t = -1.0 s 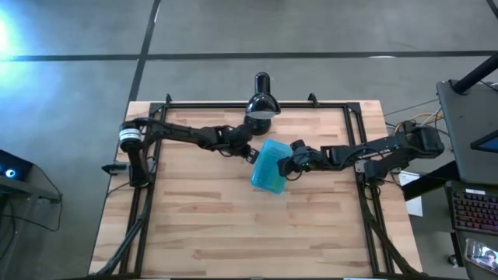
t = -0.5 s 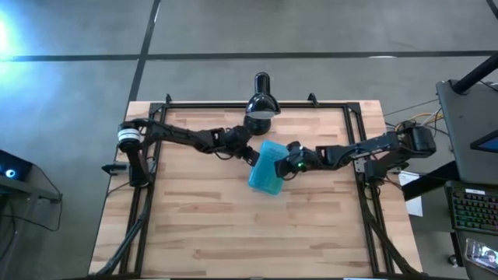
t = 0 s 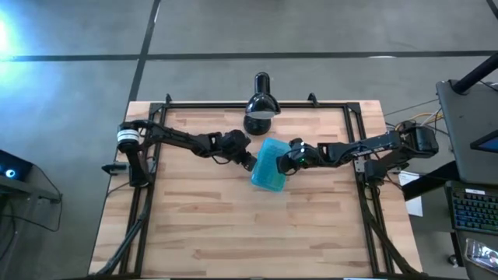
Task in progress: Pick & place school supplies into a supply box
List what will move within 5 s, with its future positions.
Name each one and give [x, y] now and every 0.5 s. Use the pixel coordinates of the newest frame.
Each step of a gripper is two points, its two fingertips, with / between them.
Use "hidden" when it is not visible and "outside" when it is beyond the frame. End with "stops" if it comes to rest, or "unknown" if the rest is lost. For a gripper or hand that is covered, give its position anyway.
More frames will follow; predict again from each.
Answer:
robot's left gripper: [256, 159]/[256, 159] [258, 159]/[258, 159] [256, 158]/[256, 158] [250, 140]/[250, 140] [236, 136]/[236, 136] [233, 148]/[233, 148] [228, 154]/[228, 154] [219, 153]/[219, 153] [216, 155]/[216, 155] [212, 160]/[212, 160] [209, 163]/[209, 163]
robot's right gripper: [279, 163]/[280, 163] [279, 163]/[280, 163] [279, 163]/[280, 162] [284, 147]/[285, 146] [309, 141]/[311, 140] [319, 147]/[320, 146] [320, 151]/[320, 150] [319, 157]/[319, 155] [318, 159]/[317, 157] [317, 160]/[317, 158] [315, 163]/[314, 161]

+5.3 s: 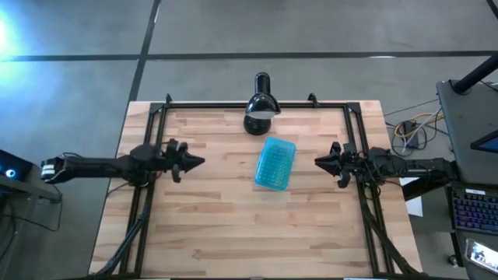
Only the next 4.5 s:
robot's left gripper: [204, 160]/[204, 160] [189, 152]/[189, 152] [194, 159]/[194, 159] stops

